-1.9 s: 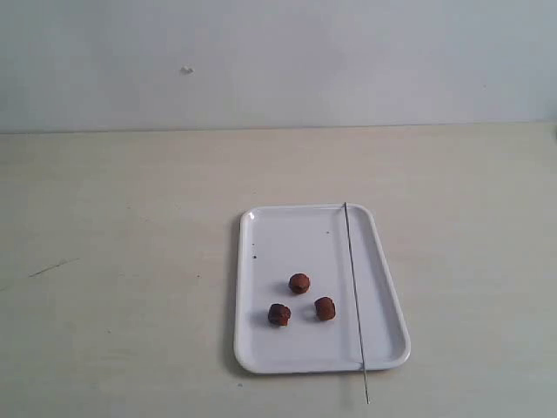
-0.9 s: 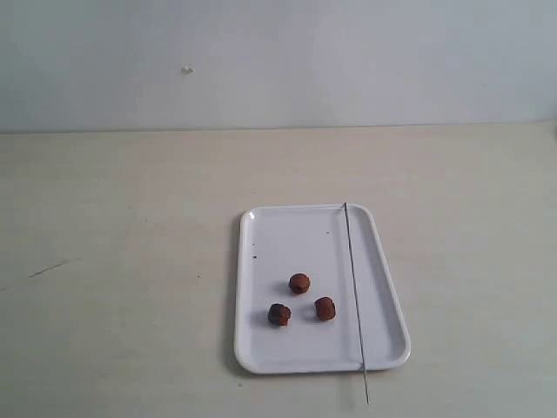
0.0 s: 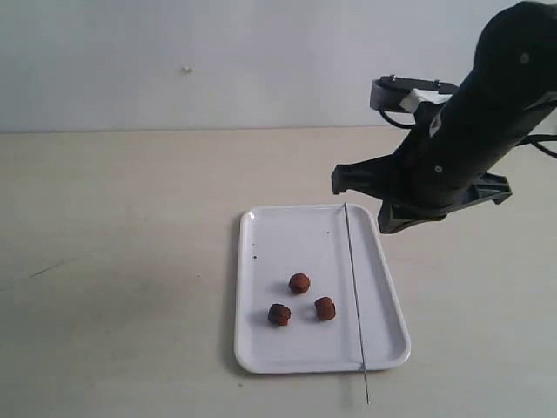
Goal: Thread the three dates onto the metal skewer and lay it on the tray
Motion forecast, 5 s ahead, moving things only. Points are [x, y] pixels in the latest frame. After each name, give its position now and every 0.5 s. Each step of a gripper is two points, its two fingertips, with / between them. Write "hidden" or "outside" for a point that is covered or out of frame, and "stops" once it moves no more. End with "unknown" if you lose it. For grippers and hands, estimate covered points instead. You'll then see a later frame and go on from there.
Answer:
thin metal skewer: [356, 302] [356, 302] [356, 302] [362, 288] [371, 271] [379, 254] [463, 266] [481, 277] [481, 272] [483, 284] [485, 292]
robot's left gripper: outside outside outside outside outside outside outside outside outside outside [24, 245]/[24, 245]
robot's right gripper: [384, 227]/[384, 227] [357, 281]/[358, 281] [352, 299]/[372, 300] [348, 301]/[369, 302] [357, 303]/[359, 303] [368, 255]/[370, 255] [434, 253]/[437, 252] [486, 306]/[488, 305] [485, 306]/[487, 305] [487, 317]/[488, 316] [487, 319]/[489, 318]

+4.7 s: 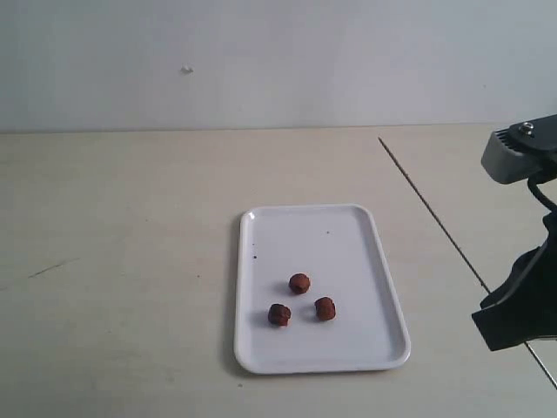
thin metal skewer: [483, 284] [486, 297] [466, 350] [476, 347] [484, 345] [484, 345] [484, 345] [484, 345] [484, 345] [484, 345] [432, 352]
reddish-brown date: [279, 314] [279, 314] [279, 314] [279, 314] [279, 314] [276, 315] [274, 315] [274, 316] [275, 317] [275, 317] [259, 246]
robot's left gripper: outside [113, 251]/[114, 251] [195, 247]/[215, 251] [249, 267]/[283, 277] [264, 289]/[299, 300] [264, 303]/[298, 314] [264, 304]/[298, 313] [260, 314]/[295, 323] [261, 316]/[294, 324] [267, 318]/[285, 323] [252, 239]/[275, 244]
robot's right gripper: [486, 317]/[488, 316] [488, 325]/[490, 324] [472, 374]/[473, 373] [491, 371]/[493, 371] [493, 372]/[495, 371] [493, 372]/[495, 371] [494, 373]/[496, 372] [495, 374]/[496, 373] [495, 374]/[496, 373] [495, 374]/[496, 373] [478, 377]/[480, 376]

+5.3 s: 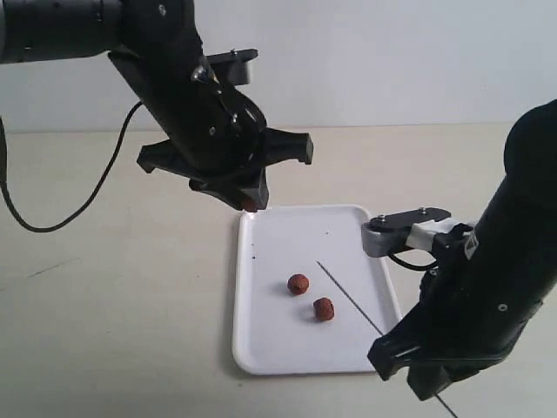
thin metal skewer: [401, 356] [331, 309] [316, 298] [306, 288] [312, 282] [312, 282] [319, 279] [322, 277] [322, 251] [323, 219] [319, 202]
reddish-brown date: [250, 203] [237, 146] [246, 139] [255, 133] [266, 131] [284, 135] [286, 136] [292, 145] [298, 149] [304, 152] [299, 155]
robot's left gripper: [243, 205]/[267, 204] [234, 153]/[254, 145] [264, 149]/[281, 139] [251, 135]/[268, 124] [260, 135]/[276, 124] [280, 137]/[297, 127] [278, 138]/[295, 128] [295, 145]/[314, 137] [296, 156]/[314, 148] [302, 157]/[320, 148] [303, 166]/[329, 154]
robot's right gripper: [416, 389]/[418, 388] [330, 333]/[331, 332] [292, 311]/[294, 311] [296, 309]/[298, 309] [303, 298]/[305, 298] [303, 298]/[305, 298] [309, 294]/[311, 294] [313, 289]/[315, 289] [308, 258]/[310, 258] [309, 215]/[310, 216] [308, 201]/[309, 201]

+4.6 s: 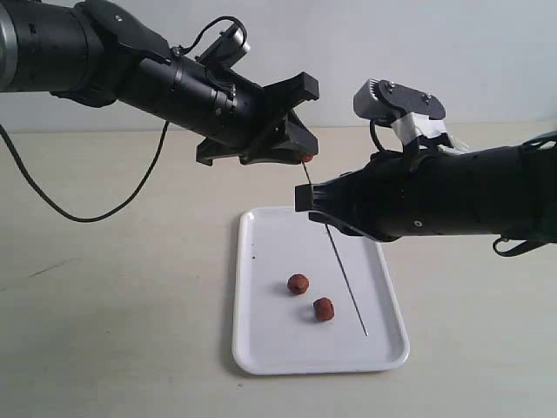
thin metal skewer: [322, 211] [319, 200] [372, 214] [391, 219] [410, 223] stops
reddish-brown date: [305, 153] [298, 156] [351, 164] [367, 164] [383, 164] stops
robot's left gripper: [304, 159]/[322, 150] [302, 171]/[335, 156] [294, 154]/[332, 141] [256, 226]/[291, 231] [261, 255]/[298, 269] [271, 269]/[308, 284] [280, 266]/[318, 280] [280, 275]/[318, 289] [280, 277]/[317, 291] [286, 279]/[313, 289] [281, 285]/[308, 295]
robot's right gripper: [309, 209]/[310, 209] [307, 198]/[308, 198] [359, 212]/[360, 212] [384, 217]/[386, 217] [395, 219]/[397, 219] stops

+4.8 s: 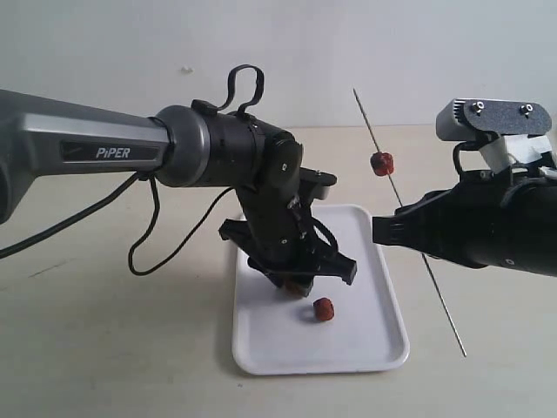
thin metal skewer: [410, 223] [410, 223] [410, 223] [410, 244] [411, 294] [407, 327] [394, 329] [384, 320] [374, 285] [377, 290] [379, 296]
reddish-brown date: [382, 164] [382, 164] [382, 164] [380, 183] [375, 230] [370, 268] [357, 272] [346, 261] [337, 223] [340, 230] [344, 237]
reddish-brown date: [297, 285] [295, 284] [292, 283] [300, 251] [322, 181] [326, 144] [305, 150] [302, 152] stops
robot's left gripper: [284, 281]/[311, 291] [284, 282]/[310, 292] [292, 282]/[305, 287] [290, 259]/[301, 261] [327, 178]/[336, 172] [330, 144]/[336, 136] [308, 153]/[313, 144] [305, 158]/[316, 141] stops
robot's right gripper: [395, 219]/[397, 219] [395, 219]/[397, 219] [395, 219]/[397, 219] [396, 222]/[398, 221] [390, 290]/[391, 290] [395, 326]/[397, 326] [383, 330]/[384, 330] [371, 324]/[373, 323] [358, 283]/[359, 283] [357, 297]/[359, 296] [363, 295]/[365, 295]

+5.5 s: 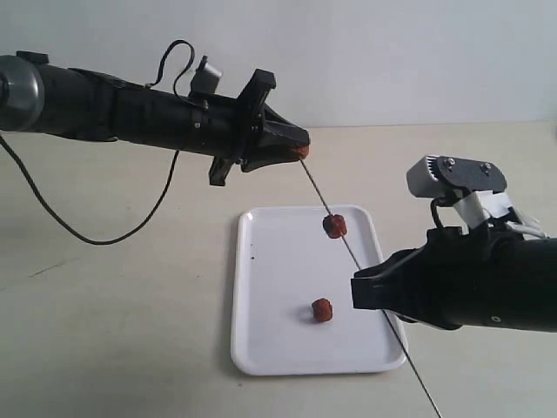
thin metal skewer: [372, 286] [372, 285] [371, 277] [363, 255] [343, 231] [331, 210] [350, 202] [397, 199] [440, 224] [441, 255] [465, 274]
reddish-brown date: [334, 226] [335, 224] [336, 218] [331, 200] [317, 179] [312, 164] [333, 159] [379, 152] [415, 168] [411, 197] [434, 216]
reddish-brown date: [299, 151] [303, 149] [304, 145] [305, 143] [307, 142] [309, 147] [329, 143] [374, 136] [407, 149] [402, 179] [426, 199]
robot's left gripper: [301, 155]/[312, 139] [304, 150]/[315, 134] [307, 150]/[317, 133] [310, 149]/[320, 132] [310, 147]/[320, 130] [312, 150]/[322, 133] [307, 161]/[328, 131] [293, 197]/[315, 182] [309, 272]/[327, 284] [319, 281]/[325, 314] [320, 285]/[325, 317]
robot's right gripper: [355, 284]/[357, 284] [355, 281]/[356, 281] [363, 279]/[365, 278] [350, 245]/[351, 245] [331, 227]/[333, 227] [319, 200]/[320, 200] [325, 202]/[327, 202] [396, 194]/[398, 194] [430, 223]/[431, 223] [423, 242]/[425, 242] [448, 265]/[450, 265]

